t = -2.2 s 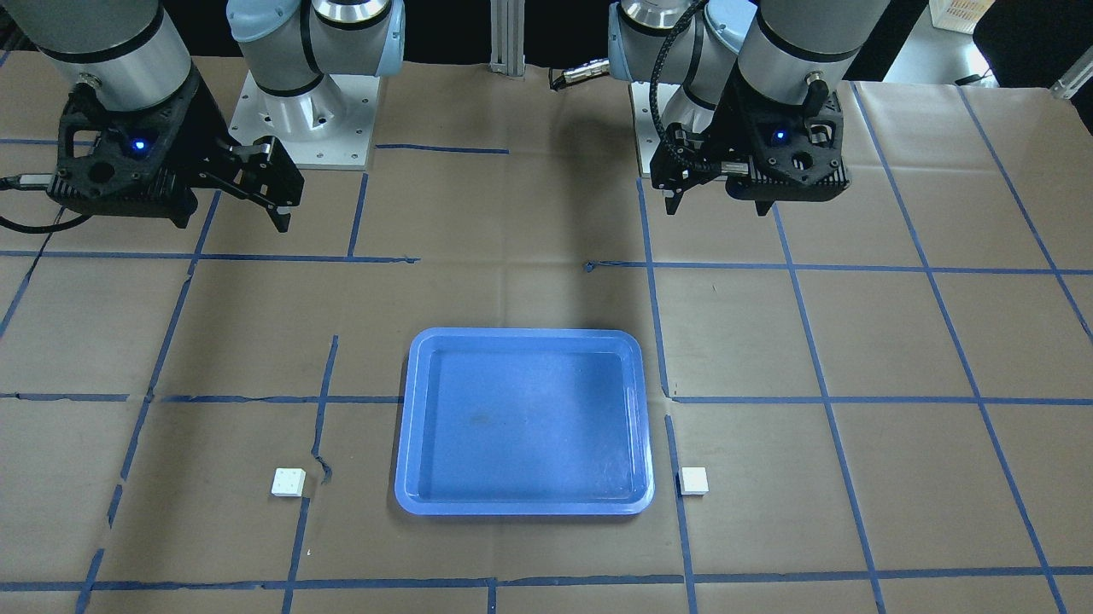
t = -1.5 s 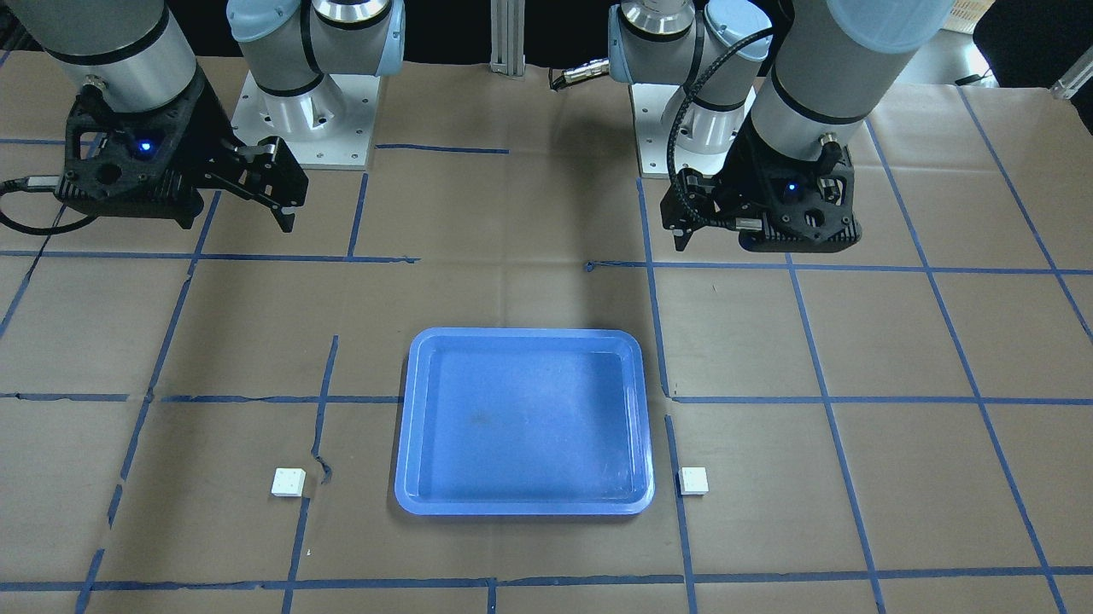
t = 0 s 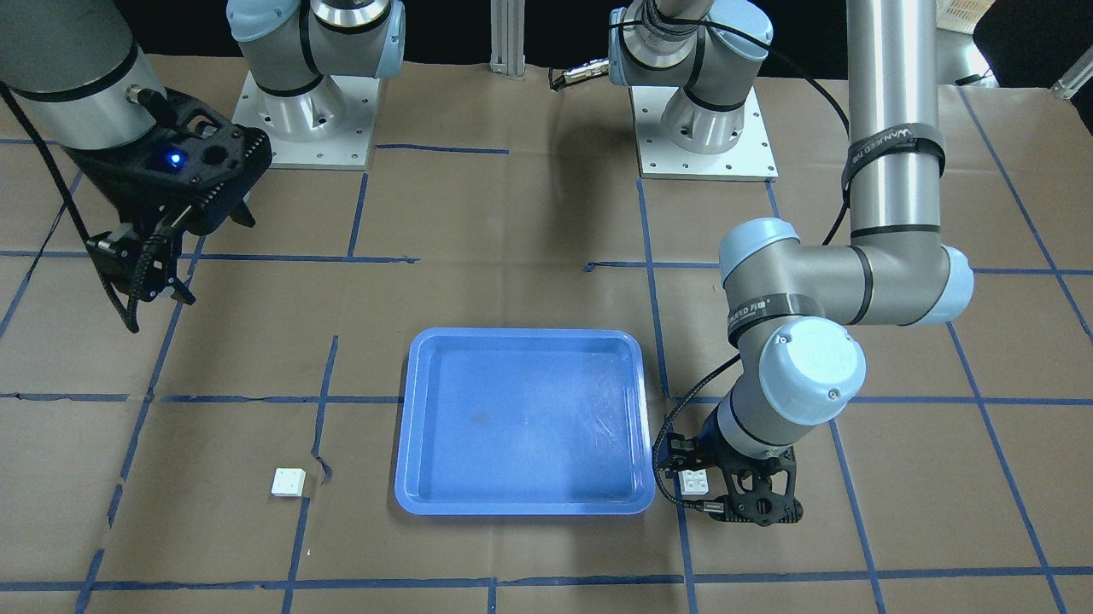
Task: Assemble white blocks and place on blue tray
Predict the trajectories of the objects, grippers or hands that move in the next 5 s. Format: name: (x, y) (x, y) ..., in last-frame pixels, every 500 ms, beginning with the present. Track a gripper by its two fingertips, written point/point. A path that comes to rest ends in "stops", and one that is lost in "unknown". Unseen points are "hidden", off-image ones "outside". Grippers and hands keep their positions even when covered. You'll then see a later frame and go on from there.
white block: (693, 481) (693, 481) (693, 481) (693, 481) (632, 448) (569, 414) (542, 403) (539, 406) stops
robot's left gripper: (733, 482)/(668, 481) (724, 479)/(667, 478) (712, 477)/(675, 477) (704, 475)/(679, 474) (621, 438)/(597, 431) (556, 401)/(537, 387) (545, 407)/(536, 386) (539, 413)/(536, 391) (536, 420)/(534, 398) (538, 433)/(533, 384) (548, 427)/(540, 368)
robot's right gripper: (220, 259)/(180, 335) (206, 317)/(180, 399) (210, 360)/(185, 441) (257, 402)/(238, 475) (278, 433)/(267, 500) (283, 442)/(273, 508) (294, 452)/(285, 507) (295, 457)/(287, 505) (294, 470)/(290, 496) (288, 476)/(283, 502) (273, 471)/(266, 498)

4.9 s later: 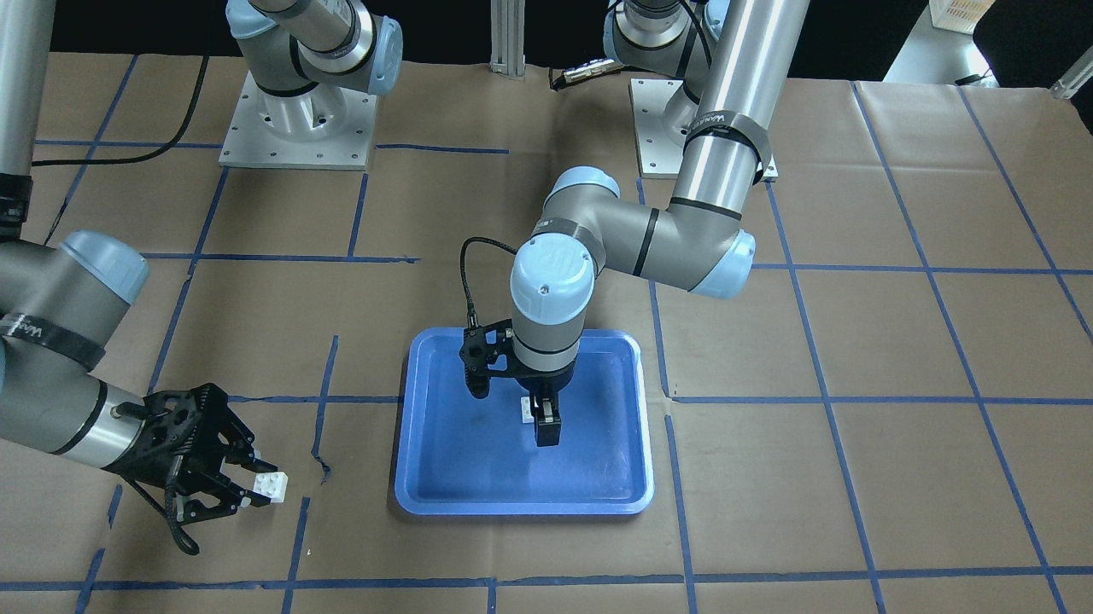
white block: (270, 488) (335, 468) (401, 448) (466, 429) (483, 422) (498, 415) (505, 412) stops
robot's left gripper: (543, 432)/(535, 374) (570, 386)/(557, 322) (596, 314)/(576, 249) (707, 268)/(654, 212) (783, 238)/(702, 209) (773, 218)/(691, 216) (767, 212)/(686, 213) stops
robot's right gripper: (274, 474)/(268, 501) (298, 452)/(290, 479) (382, 441)/(375, 468) (468, 420)/(461, 444) (492, 405)/(487, 427) (508, 404)/(504, 426) (512, 402)/(508, 424) stops

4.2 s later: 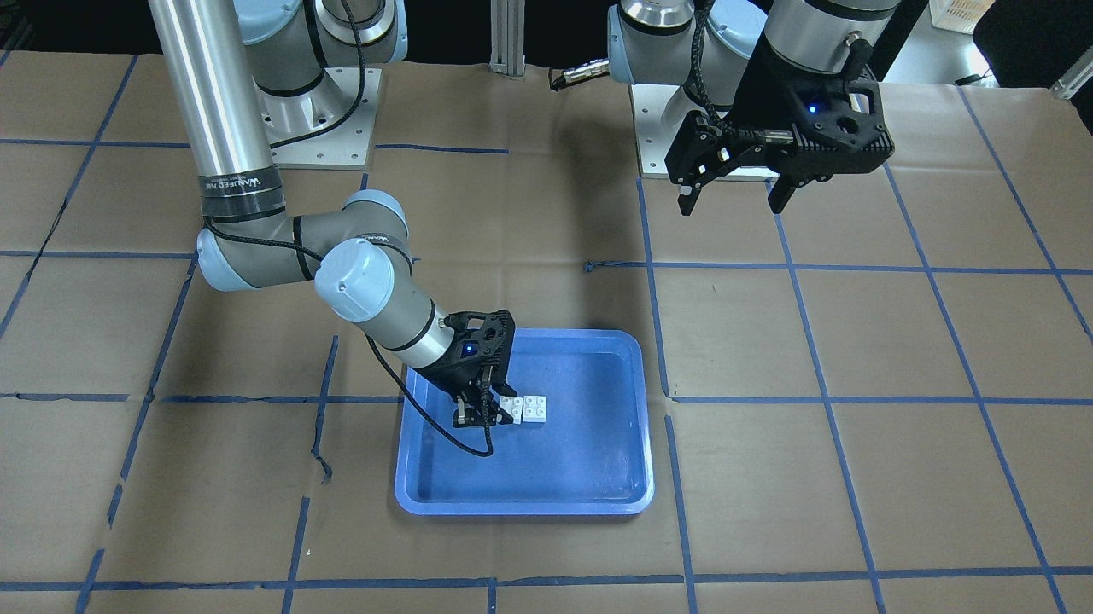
robot's right gripper: (516, 399)/(512, 420) (516, 398)/(513, 420) (516, 398)/(513, 419) (517, 398)/(513, 419) (517, 395)/(513, 422) (517, 390)/(511, 426) (516, 380)/(506, 434) (504, 373)/(482, 431) (441, 356)/(402, 414) (352, 324)/(284, 365) (291, 265)/(204, 277)

